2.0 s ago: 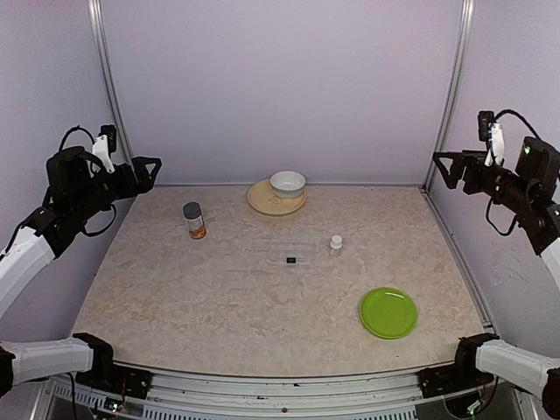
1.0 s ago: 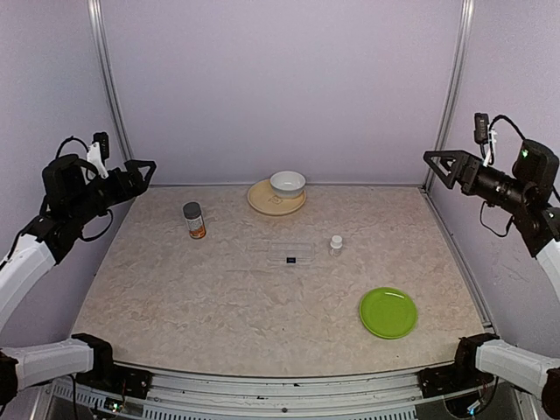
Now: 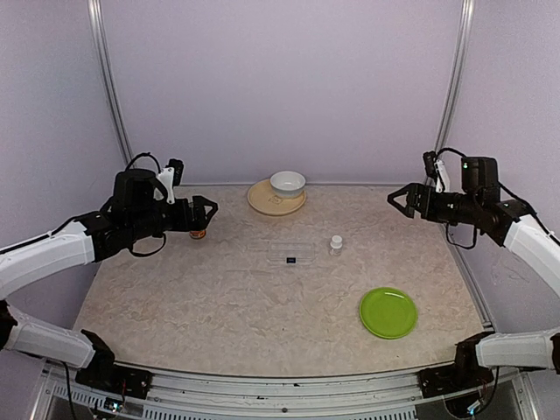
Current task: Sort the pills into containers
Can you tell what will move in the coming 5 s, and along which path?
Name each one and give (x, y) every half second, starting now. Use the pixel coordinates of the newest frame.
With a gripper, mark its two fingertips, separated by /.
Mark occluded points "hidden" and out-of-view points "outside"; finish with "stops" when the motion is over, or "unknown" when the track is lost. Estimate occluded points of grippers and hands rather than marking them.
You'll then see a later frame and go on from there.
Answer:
robot's left gripper: (186, 207)/(216, 207) (215, 225)/(246, 232) (248, 230)/(279, 243) (265, 233)/(295, 247) (264, 239)/(295, 251) (249, 233)/(281, 244) (240, 238)/(272, 249) (236, 241)/(268, 250) (230, 244)/(262, 252) (226, 250)/(258, 258) (223, 250)/(255, 258)
robot's right gripper: (389, 198)/(411, 204) (371, 222)/(397, 222) (366, 236)/(393, 233) (362, 246)/(386, 240) (339, 253)/(360, 243) (332, 252)/(351, 244) (329, 251)/(344, 244) (326, 249)/(343, 241) (313, 239)/(334, 220) (288, 243)/(304, 223) (285, 254)/(299, 238)

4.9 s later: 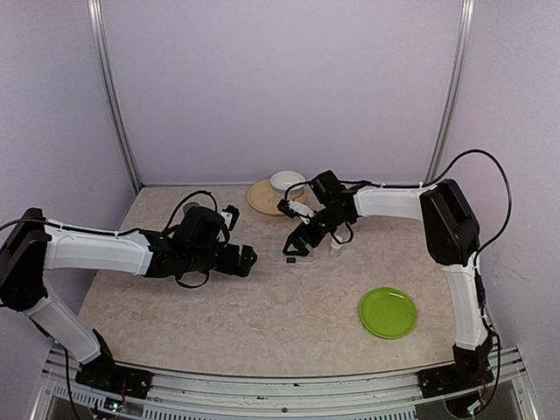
clear plastic pill organizer box: (291, 253) (290, 255) (289, 258) (289, 256) (288, 247) (288, 238) (287, 228) (288, 219) (287, 217) (284, 220) (283, 221)
robot's left gripper: (223, 250)/(255, 258) (222, 251)/(254, 259) (221, 253)/(253, 260) (221, 257)/(252, 264) (219, 258)/(250, 265) (220, 259)/(251, 265) (243, 256)/(267, 261) (262, 241)/(275, 245) (271, 238)/(277, 240) (276, 238)/(278, 239) (277, 241)/(278, 242)
robot's right gripper: (285, 253)/(299, 236) (286, 261)/(299, 243) (296, 276)/(311, 254) (299, 272)/(315, 248) (297, 276)/(310, 256) (298, 275)/(308, 259) (292, 253)/(308, 239) (291, 244)/(307, 232) (288, 248)/(303, 237) stops

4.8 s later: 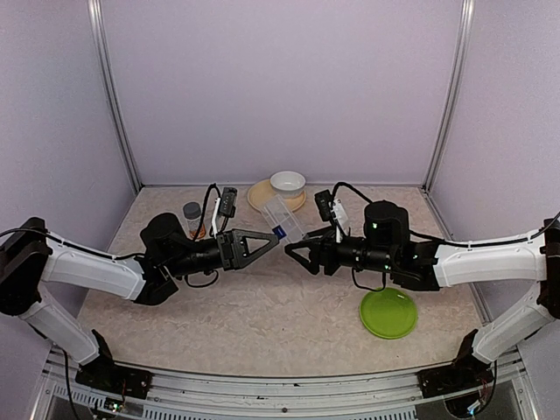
clear plastic pill organizer box: (283, 220) (281, 224) (279, 228) (279, 227) (278, 225) (278, 228) (279, 241) (281, 245) (282, 236) (283, 230) (283, 229)
robot's left gripper: (276, 239)/(277, 240) (276, 243)/(277, 244) (271, 244)/(272, 245) (271, 244)/(272, 245) (271, 242)/(270, 242) (270, 241)/(268, 240) (281, 248)/(275, 250) (267, 231)/(264, 233) (268, 244)/(270, 243) (271, 244)/(276, 243) (275, 240)/(281, 239)
robot's right gripper: (287, 249)/(302, 239) (284, 252)/(299, 242) (283, 257)/(297, 247) (283, 259)/(296, 249) (280, 256)/(293, 247) (279, 254)/(292, 247) (279, 271)/(294, 264) (283, 270)/(298, 263) (286, 256)/(302, 250) stops

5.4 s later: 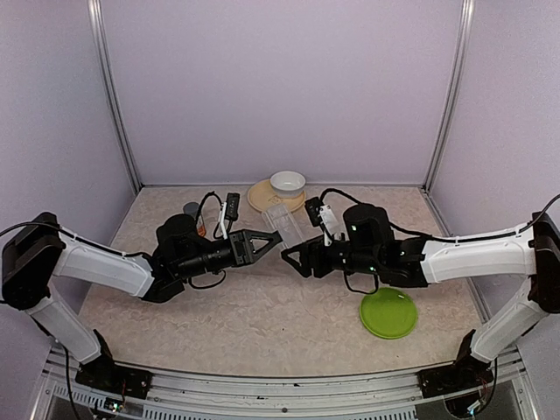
clear plastic pill organizer box: (283, 228) (285, 225) (287, 221) (288, 219) (290, 219) (296, 228) (297, 242) (294, 252) (292, 256) (289, 255) (282, 258)
robot's left gripper: (275, 240)/(279, 238) (276, 243)/(278, 242) (276, 237)/(277, 236) (276, 234)/(276, 233) (273, 234)/(273, 234) (268, 229)/(269, 231) (267, 235)/(279, 238) (276, 236)/(290, 239) (278, 241)/(284, 241) (274, 242)/(280, 241) (267, 241)/(273, 238)
robot's right gripper: (284, 255)/(302, 247) (285, 256)/(305, 247) (283, 252)/(303, 243) (279, 248)/(298, 241) (274, 250)/(292, 242) (285, 264)/(304, 257) (286, 272)/(305, 263) (281, 277)/(298, 265) (283, 282)/(300, 270) (284, 282)/(302, 270) (281, 286)/(302, 269)

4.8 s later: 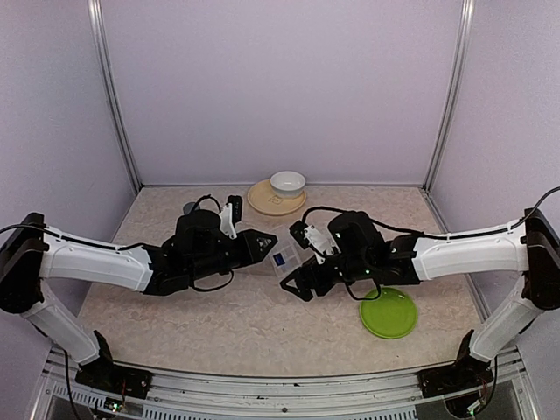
clear plastic pill organizer box: (285, 255) (274, 266) (273, 267) (272, 268) (271, 269) (270, 270) (268, 271) (262, 278) (263, 279) (271, 271) (270, 280)
robot's left gripper: (268, 241)/(274, 239) (257, 251)/(263, 249) (254, 254)/(260, 251) (253, 255)/(259, 252) (253, 255)/(259, 253) (252, 255)/(258, 252) (251, 257)/(258, 254) (237, 263)/(257, 254) (225, 264)/(251, 251) (227, 266)/(249, 258) (240, 263)/(256, 261)
robot's right gripper: (281, 286)/(303, 269) (281, 280)/(303, 263) (272, 270)/(288, 260) (265, 273)/(277, 266) (262, 274)/(270, 269) (263, 275)/(265, 274) (264, 276)/(264, 276) (268, 276)/(268, 276) (275, 275)/(275, 275) (283, 270)/(283, 269) (286, 274)/(287, 274)

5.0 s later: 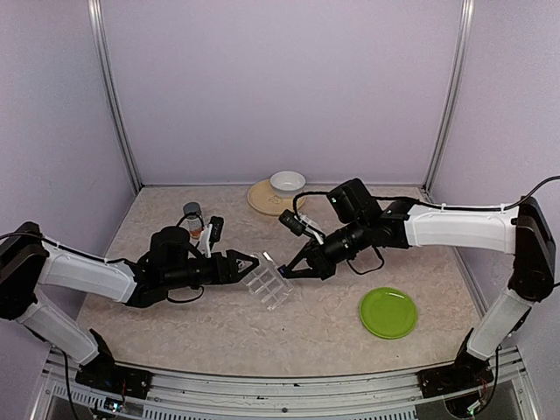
clear plastic pill organizer box: (270, 281) (273, 280) (273, 280) (272, 280) (274, 277) (278, 270) (277, 270) (278, 273) (281, 276) (282, 277) (283, 272)
robot's left gripper: (242, 264)/(257, 262) (258, 271)/(263, 271) (259, 270)/(262, 269) (256, 272)/(260, 271) (256, 271)/(259, 270) (257, 270)/(260, 268) (261, 265)/(263, 265) (262, 268)/(264, 267) (266, 270)/(269, 269) (268, 274)/(271, 273) (265, 267)/(268, 266)
robot's right gripper: (287, 274)/(287, 274) (287, 274)/(287, 274) (292, 270)/(297, 262) (289, 275)/(305, 253) (285, 280)/(307, 254) (301, 257)/(328, 236) (298, 264)/(324, 243) (291, 271)/(314, 248) (284, 257)/(308, 235) (279, 255)/(303, 233) (297, 225)/(327, 208)

